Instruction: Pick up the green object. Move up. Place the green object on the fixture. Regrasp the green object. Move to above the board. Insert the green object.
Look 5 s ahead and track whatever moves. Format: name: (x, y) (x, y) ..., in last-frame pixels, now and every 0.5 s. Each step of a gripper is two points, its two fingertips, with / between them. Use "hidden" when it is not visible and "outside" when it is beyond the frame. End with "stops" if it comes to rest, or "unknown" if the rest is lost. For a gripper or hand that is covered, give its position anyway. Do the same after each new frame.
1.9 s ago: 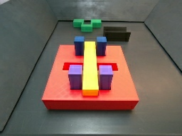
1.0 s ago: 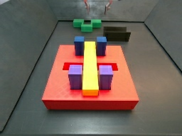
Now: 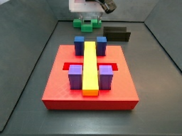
green arch-shaped block: (87, 25) (87, 26) (87, 26) (87, 25) (87, 25) (86, 25) (86, 25) (86, 25) (86, 25) (86, 21) (84, 20)
gripper: (98, 24)/(83, 24) (97, 24)/(82, 24) (93, 25)/(79, 24) (92, 28)/(78, 27) (92, 28)/(78, 27) (92, 29)/(77, 27) (88, 29)/(81, 28) (88, 28)/(82, 28) (88, 29)/(81, 28) (88, 21)/(81, 21) (86, 23)/(79, 23)

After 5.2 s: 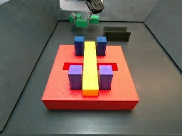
green arch-shaped block: (84, 20) hidden hidden hidden (110, 0) (120, 5) (121, 18) (120, 21) (119, 25) (118, 28) (118, 28)
gripper: (85, 24)/(78, 23) (89, 18)/(82, 17) (102, 6)/(94, 5) outside outside (125, 1)/(116, 3) (128, 14)/(119, 15) (125, 23)/(117, 24) (124, 26)/(116, 27) (131, 21)/(112, 22) (135, 7)/(114, 8)

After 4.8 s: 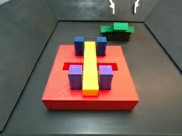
gripper: (134, 12)/(114, 13) (133, 11)/(113, 11) (134, 17)/(114, 19) (138, 15)/(117, 18) (143, 11)/(122, 15) (145, 8)/(123, 10) (135, 12)/(114, 11) (135, 16)/(115, 15) (129, 22)/(109, 20) (130, 22)/(111, 21) (130, 24)/(112, 22)

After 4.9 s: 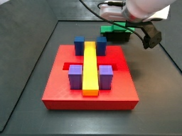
gripper: (131, 23)/(112, 21) (130, 26)/(112, 25) (131, 29)/(114, 28) (130, 30)/(113, 29) (129, 29)/(112, 28) (124, 29)/(117, 28) (123, 29)/(115, 28) (123, 29)/(115, 28) (128, 10)/(119, 9) outside outside

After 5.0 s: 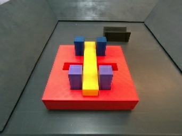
green arch-shaped block: hidden hidden hidden hidden (100, 1) (106, 16) (102, 35) (93, 43) (89, 47) (89, 51) (89, 53)
gripper: outside outside outside outside outside (115, 5)/(98, 5) (111, 35)/(96, 35) (96, 39)/(81, 39) (99, 44)/(85, 44) (98, 48)/(84, 48) (96, 51)/(82, 51)

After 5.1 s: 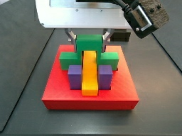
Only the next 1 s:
green arch-shaped block: (89, 53) (90, 53) (91, 58)
gripper: (96, 50)/(82, 50) (96, 50)/(82, 50) (98, 57)/(85, 57)

